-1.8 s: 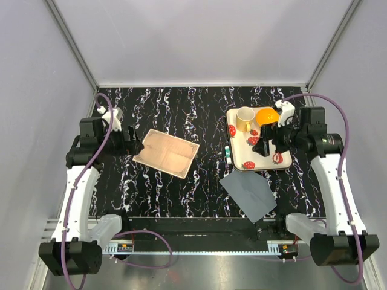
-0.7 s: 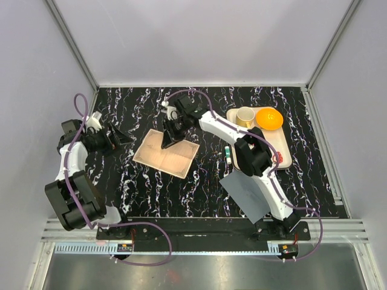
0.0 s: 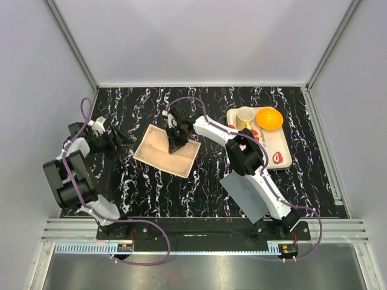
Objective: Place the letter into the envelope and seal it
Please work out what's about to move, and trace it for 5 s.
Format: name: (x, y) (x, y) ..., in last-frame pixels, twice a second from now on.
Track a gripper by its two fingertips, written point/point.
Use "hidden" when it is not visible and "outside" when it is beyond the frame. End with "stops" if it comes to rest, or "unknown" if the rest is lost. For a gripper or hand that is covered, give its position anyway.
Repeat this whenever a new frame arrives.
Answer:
cream letter sheet: (167, 151) (167, 151) (162, 144) (150, 124) (163, 118) (172, 119) (179, 124) (183, 131) (182, 143) (183, 144) (180, 138)
robot's left gripper: (126, 152)/(134, 143) (144, 147)/(148, 143) (143, 137)/(143, 137) (139, 126)/(139, 126) (139, 124)/(139, 124) (140, 124)/(140, 124) (151, 130)/(151, 132) (179, 131)/(182, 149) (150, 135)/(157, 150) (168, 150)/(168, 155) (168, 150)/(168, 150)
robot's right gripper: (171, 153)/(171, 153) (170, 154)/(171, 153) (185, 143)/(197, 142) (191, 151)/(201, 152) (199, 147)/(199, 135) (192, 140)/(189, 135) (189, 135)/(189, 135) (182, 142)/(182, 142) (184, 150)/(184, 150) (182, 156)/(182, 156) (214, 129)/(216, 121)

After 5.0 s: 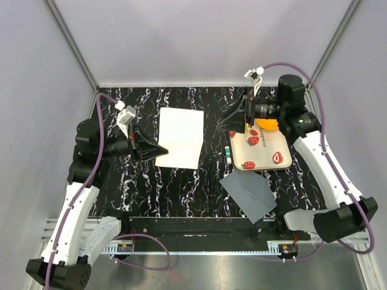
cream letter sheet: (180, 138) (184, 147) (184, 165) (183, 166) (183, 157) (181, 136) (173, 129) (171, 138) (175, 154) (177, 163) (179, 161)
robot's left gripper: (169, 150)/(169, 150) (175, 155)/(175, 155) (176, 161)/(176, 161) (174, 161)/(174, 161) (172, 158)/(173, 163) (154, 138)/(160, 153) (169, 140)/(169, 160) (170, 137)/(170, 137) (175, 156)/(175, 156) (177, 164)/(177, 164) (176, 165)/(176, 167)
robot's right gripper: (217, 127)/(220, 117) (199, 155)/(199, 130) (188, 163)/(187, 155) (188, 171)/(188, 159) (185, 166)/(185, 166) (187, 132)/(187, 132) (179, 130)/(179, 130) (178, 139)/(178, 139) (186, 153)/(185, 143) (184, 166)/(184, 163) (185, 161)/(185, 161)

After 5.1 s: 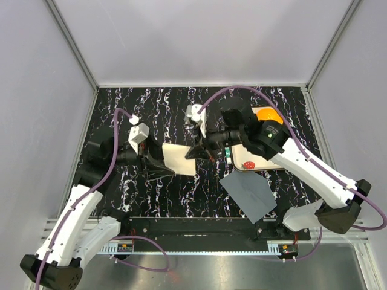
cream letter sheet: (180, 159) (178, 149) (177, 147) (177, 144) (177, 146) (177, 146) (177, 144) (177, 144) (176, 143) (169, 139) (156, 134)
grey envelope: (249, 194) (249, 194) (249, 194) (249, 194) (249, 194) (249, 195) (247, 194) (240, 192) (228, 185) (209, 177) (193, 173)
green and white glue stick: (228, 155) (228, 155) (228, 155) (228, 155) (228, 155) (228, 155) (228, 155) (228, 155) (226, 151) (219, 145) (211, 140)
robot's left gripper: (175, 158)/(175, 171) (174, 146)/(174, 156) (173, 146)/(172, 147) (172, 146)/(172, 146) (172, 147)/(172, 147) (172, 147)/(172, 147) (172, 146)/(172, 146) (172, 145)/(172, 145) (171, 145)/(171, 145) (166, 140)/(166, 140) (152, 135)/(152, 135)
robot's right gripper: (186, 155)/(186, 155) (187, 146)/(187, 146) (185, 144)/(185, 144) (216, 139)/(224, 128) (261, 182)/(270, 174) (267, 188)/(274, 184) (264, 190)/(270, 188) (259, 193)/(264, 190) (243, 192)/(250, 187) (222, 187)/(228, 179) (204, 174)/(211, 165)

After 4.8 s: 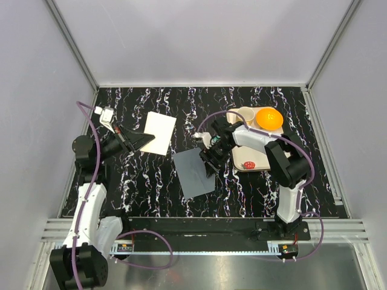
cream letter sheet: (158, 133) (152, 135) (145, 138) (145, 141) (145, 141) (160, 172) (170, 176) (179, 177) (183, 179) hidden hidden
grey envelope: (195, 173) (188, 174) (182, 176) (182, 176) (182, 177) (189, 177) (190, 178) (189, 179) (189, 180) (189, 182) (188, 184)
green and white glue stick: (213, 141) (206, 137) (198, 133) (201, 127) (197, 126) stops
robot's left gripper: (155, 135)/(155, 135) (145, 132)/(145, 132) (141, 139)/(141, 139) (141, 143)/(141, 143) (141, 143)/(141, 143) (156, 172)/(156, 172) (163, 176)/(163, 176) (171, 172)/(171, 172) (178, 177)/(178, 177) (185, 181)/(185, 181) (185, 187)/(185, 187)
robot's right gripper: (208, 177)/(215, 170) (189, 165)/(196, 155) (193, 170)/(199, 163) (197, 169)/(203, 167) (200, 174)/(200, 174) (205, 172)/(205, 172) (200, 173)/(200, 173) (198, 176)/(198, 176) (196, 176)/(196, 176) (193, 180)/(193, 180) (193, 183)/(193, 183)

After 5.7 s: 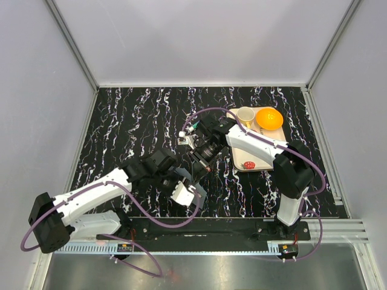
cream letter sheet: hidden (190, 191) hidden hidden (188, 181) (192, 163) stops
grey envelope: (188, 187) (189, 189) (190, 189) (190, 185) (189, 181) (193, 162) stops
robot's left gripper: (184, 186)/(180, 193) (185, 186)/(183, 190) (182, 188)/(182, 188) (183, 188)/(183, 188) (186, 179)/(182, 189) (166, 134)/(175, 148) (170, 114)/(181, 122) (183, 113)/(191, 120) (191, 120)/(197, 126) (194, 124)/(198, 128) (194, 126)/(196, 127)
robot's right gripper: (193, 184)/(193, 184) (194, 185)/(194, 185) (195, 186)/(195, 186) (195, 187)/(195, 187) (197, 184)/(197, 184) (207, 159)/(207, 159) (206, 163)/(216, 161) (207, 147)/(221, 140) (214, 137)/(228, 128) (222, 130)/(238, 121) (227, 123)/(244, 116)

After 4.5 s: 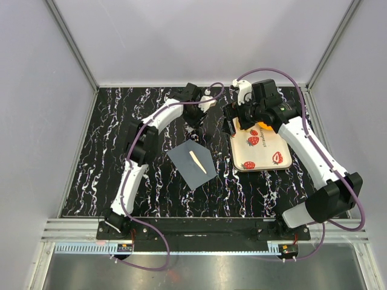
green and white glue stick: (195, 126) (195, 126) (185, 126) (176, 131) (170, 137) (164, 142) (166, 136) (170, 120) (172, 119) (173, 122) (175, 125)
robot's left gripper: (194, 124)/(197, 128) (194, 126)/(196, 127) (186, 124)/(187, 126) (160, 144)/(161, 145) (159, 147)/(161, 149) (161, 143)/(165, 147) (167, 133)/(168, 134) (173, 114)/(174, 115) (175, 117)/(175, 118) (176, 121)/(177, 122) (176, 124)/(178, 127)
robot's right gripper: (223, 130)/(238, 122) (228, 123)/(245, 116) (231, 122)/(247, 116) (230, 122)/(246, 117) (230, 122)/(246, 117) (230, 123)/(246, 118) (230, 115)/(246, 109) (200, 132)/(207, 126) (181, 140)/(184, 133) (174, 138)/(175, 133) (176, 140)/(176, 138)

